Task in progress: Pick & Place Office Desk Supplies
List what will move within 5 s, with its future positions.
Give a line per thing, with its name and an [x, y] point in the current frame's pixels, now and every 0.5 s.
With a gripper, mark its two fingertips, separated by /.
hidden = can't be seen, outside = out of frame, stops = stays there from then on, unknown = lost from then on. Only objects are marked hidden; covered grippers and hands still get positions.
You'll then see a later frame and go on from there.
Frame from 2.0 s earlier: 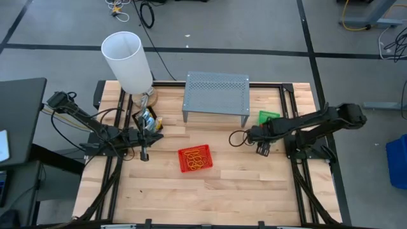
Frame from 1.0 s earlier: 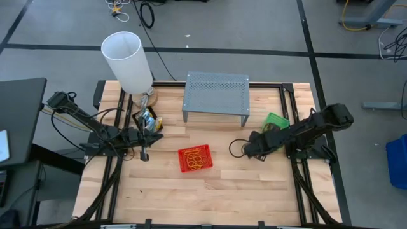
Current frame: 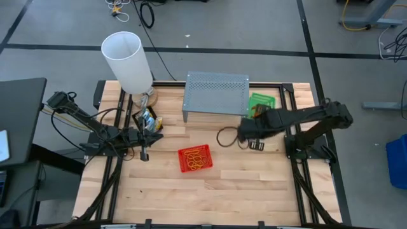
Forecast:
green basket with tape rolls: [261, 108] [251, 99] [244, 95] [242, 94] stops
robot's right gripper: [254, 127]/[255, 126] [248, 114]/[248, 113] [239, 111]/[239, 110] [238, 108]/[239, 107] [238, 109]/[238, 106] [237, 110]/[237, 102] [233, 106]/[233, 97] [217, 149]/[215, 139] [214, 160]/[214, 160] [215, 159]/[215, 158] [208, 175]/[208, 175]

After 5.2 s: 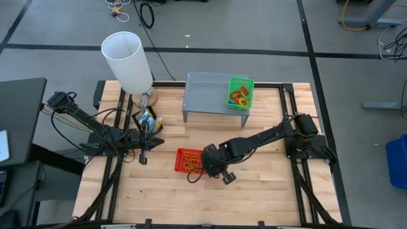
red basket with rubber bands: [191, 161] [191, 161] [191, 161] [191, 161] [193, 157] [197, 140] [202, 120] [207, 100] [210, 95] [212, 93] [212, 92]
robot's right gripper: [212, 172]/[212, 172] [212, 157]/[208, 152] [211, 160]/[205, 157] [208, 162]/[203, 160] [207, 164]/[206, 163] [214, 161]/[213, 161] [211, 146]/[210, 145] [214, 116]/[214, 116] [218, 108]/[218, 108] [219, 106]/[219, 106] [218, 106]/[217, 104]

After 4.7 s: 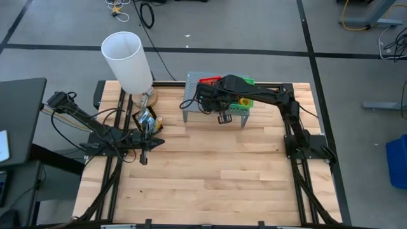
robot's right gripper: [219, 106]/[219, 105] [217, 107]/[216, 103] [216, 108]/[215, 103] [203, 106]/[203, 104] [195, 92]/[195, 92] [200, 94]/[200, 94] [196, 98]/[196, 98] [212, 106]/[211, 98] [217, 104]/[216, 96] [220, 100]/[219, 95] [219, 99]/[219, 99]

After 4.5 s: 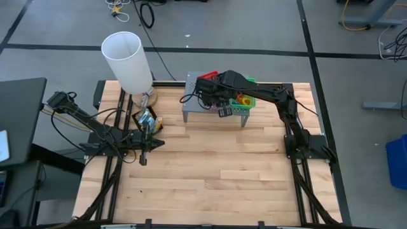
robot's left gripper: [165, 143]/[165, 143] [165, 143]/[165, 143] [165, 143]/[165, 143] [165, 143]/[165, 143] [163, 144]/[163, 148] [163, 140]/[163, 144] [157, 139]/[158, 142] [157, 140]/[158, 142] [161, 144]/[161, 145] [154, 129]/[157, 136] [153, 126]/[158, 136]
robot's right gripper: [220, 100]/[219, 95] [219, 99]/[219, 99] [217, 105]/[217, 105] [217, 105]/[216, 102] [212, 116]/[210, 108] [207, 139]/[204, 132] [216, 146]/[213, 139] [220, 149]/[217, 143] [221, 150]/[218, 143] [222, 153]/[219, 147] [223, 154]/[219, 147]

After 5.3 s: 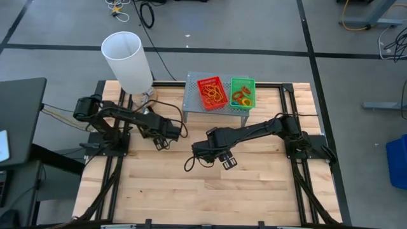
black tray with batteries: [148, 122] [154, 128] [160, 135] [164, 139] stops
robot's left gripper: [154, 127]/[158, 136] [159, 132]/[161, 136] [168, 149]/[168, 150] [170, 153]/[170, 162] [180, 154]/[178, 165] [164, 195]/[164, 195] [153, 177]/[153, 177] [150, 160]/[150, 160] stops
robot's right gripper: [223, 154]/[220, 147] [223, 154]/[220, 147] [224, 154]/[220, 147] [223, 154]/[219, 147] [219, 159]/[215, 152] [215, 164]/[211, 158] [202, 176]/[198, 169] [178, 174]/[175, 167] [169, 163]/[167, 156] [168, 161]/[166, 155] [170, 158]/[168, 152]

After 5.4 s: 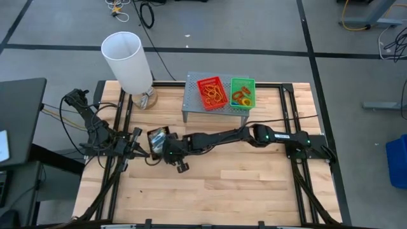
black tray with batteries: [160, 142] [164, 144] [168, 139] [170, 132] [175, 120] [183, 107] [186, 101] [190, 97] [194, 95] stops
robot's right gripper: [170, 157]/[170, 156] [173, 156]/[173, 156] [176, 150]/[176, 150] [177, 146]/[177, 146] [181, 135]/[181, 135] [189, 121]/[189, 121] [193, 113]/[193, 113] [197, 109]/[197, 109] [199, 108]/[199, 108] [198, 112]/[198, 107] [193, 128]/[193, 117]

